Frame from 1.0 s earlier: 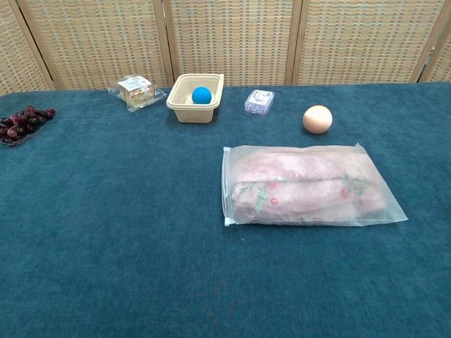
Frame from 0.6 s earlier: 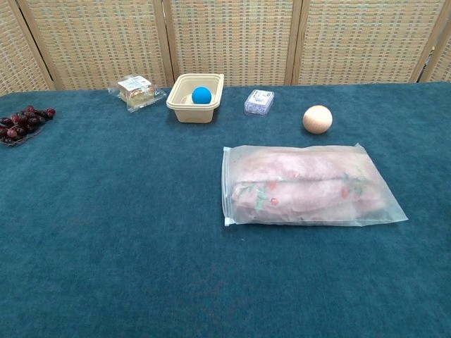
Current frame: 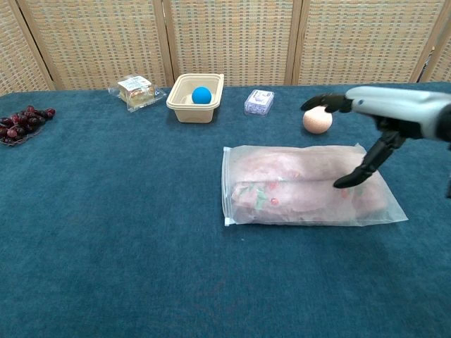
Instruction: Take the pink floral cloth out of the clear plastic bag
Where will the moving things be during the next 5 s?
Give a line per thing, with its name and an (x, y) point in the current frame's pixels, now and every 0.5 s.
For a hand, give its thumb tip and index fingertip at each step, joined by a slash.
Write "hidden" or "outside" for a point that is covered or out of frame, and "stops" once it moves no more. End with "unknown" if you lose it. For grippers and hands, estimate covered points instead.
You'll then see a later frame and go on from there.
clear plastic zip bag: (309, 186) (309, 186) (309, 187) (294, 177) (218, 137) (193, 135) (191, 135) (189, 137) (194, 144) (196, 150) (185, 151)
pink floral cloth: (307, 186) (307, 186) (308, 187) (292, 177) (216, 135) (192, 134) (190, 135) (188, 138) (192, 142) (192, 145) (183, 146)
left robot hand: outside outside outside outside (0, 102)/(29, 59) (84, 118)/(105, 80) (105, 124)/(131, 86) (110, 127)/(149, 87) (113, 128)/(153, 90) (125, 133)/(152, 95) (126, 114)/(158, 80)
right robot hand: (335, 185)/(302, 108) (295, 210)/(266, 146) (309, 214)/(278, 151) (282, 177)/(267, 148) (214, 136)/(198, 101) (190, 134)/(173, 99) (187, 134)/(170, 99) (183, 135)/(169, 100) (199, 145)/(187, 107) (255, 157)/(230, 109) (334, 183)/(282, 120)

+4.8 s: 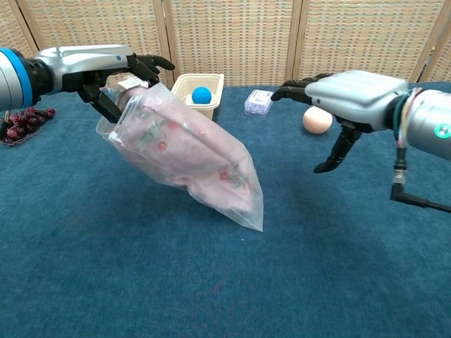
clear plastic zip bag: (189, 155) (180, 146) (180, 145) (182, 145) (182, 146) (182, 147) (183, 148) (193, 142) (233, 141) (279, 133) (278, 141)
pink floral cloth: (186, 150) (179, 139) (179, 136) (181, 136) (181, 138) (181, 139) (182, 140) (180, 130) (120, 109) (58, 114) (52, 148)
left robot hand: (127, 125)/(156, 88) (125, 98)/(160, 69) (130, 94)/(165, 65) (137, 94)/(171, 65) (138, 96)/(172, 67) (137, 98)/(170, 69) (134, 100)/(168, 71) (119, 92)/(152, 65) (52, 58)/(85, 37) (6, 54)/(31, 35) outside
right robot hand: (315, 170)/(272, 99) (364, 201)/(296, 151) (273, 208)/(233, 201) (225, 213)/(200, 224) (212, 215)/(193, 226) (208, 216)/(195, 225) (209, 215)/(200, 221) (230, 205)/(221, 210) (292, 179)/(282, 186) (343, 159)/(332, 166) (391, 160)/(338, 133)

